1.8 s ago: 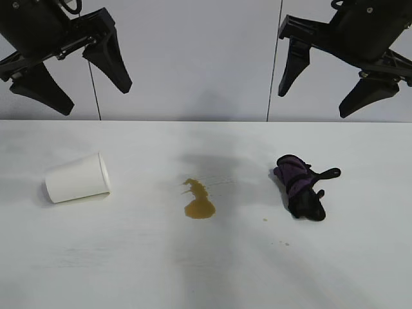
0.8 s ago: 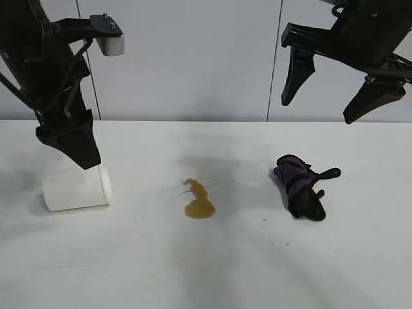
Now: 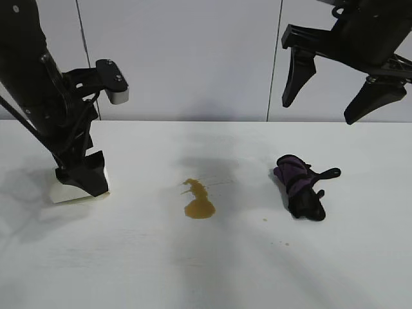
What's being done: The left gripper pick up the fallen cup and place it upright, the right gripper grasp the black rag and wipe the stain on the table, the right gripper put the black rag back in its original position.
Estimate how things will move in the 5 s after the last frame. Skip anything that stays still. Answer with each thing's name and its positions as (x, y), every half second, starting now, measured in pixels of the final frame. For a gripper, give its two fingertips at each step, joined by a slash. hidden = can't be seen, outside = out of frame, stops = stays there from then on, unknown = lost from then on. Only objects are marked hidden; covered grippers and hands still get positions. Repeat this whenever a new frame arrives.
white paper cup: (79, 180) (79, 183) (80, 183) (93, 122) (119, 123) (137, 166) (129, 178) (116, 187) (111, 191) stops
robot's left gripper: (94, 167)/(103, 196) (85, 179)/(96, 206) (88, 192)/(96, 211) (104, 120)/(117, 132) (134, 105)/(140, 117) (157, 175)/(160, 185) (149, 179)/(153, 190) (137, 184)/(139, 200) (126, 158)/(130, 166) (68, 130)/(103, 117) (63, 125)/(102, 113)
robot's right gripper: (298, 111)/(337, 121) (298, 112)/(337, 123) (298, 112)/(337, 123) (298, 112)/(337, 123) (298, 113)/(337, 124) (298, 113)/(337, 124) (299, 114)/(338, 125) (299, 115)/(339, 126) (300, 118)/(340, 128) (299, 114)/(338, 123) (304, 163)/(340, 166)

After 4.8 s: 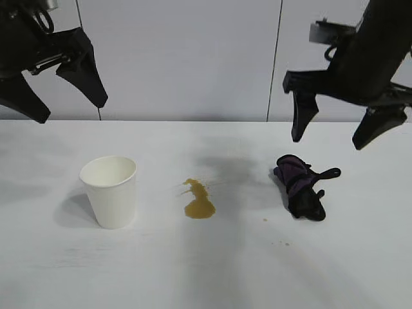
black and purple rag: (303, 187) (304, 187) (308, 186) (214, 163) (201, 189) (208, 183) (185, 185) (193, 209) (258, 222) (290, 219) (290, 218)
robot's right gripper: (307, 141)/(345, 146) (296, 184)/(329, 188) (300, 191)/(306, 192) (207, 159)/(212, 160) (194, 205)/(199, 205) (212, 178)/(216, 178) (171, 189)/(176, 189) (180, 215)/(185, 215) (260, 233)/(265, 233) (271, 227)/(306, 228) (294, 126)/(336, 132)

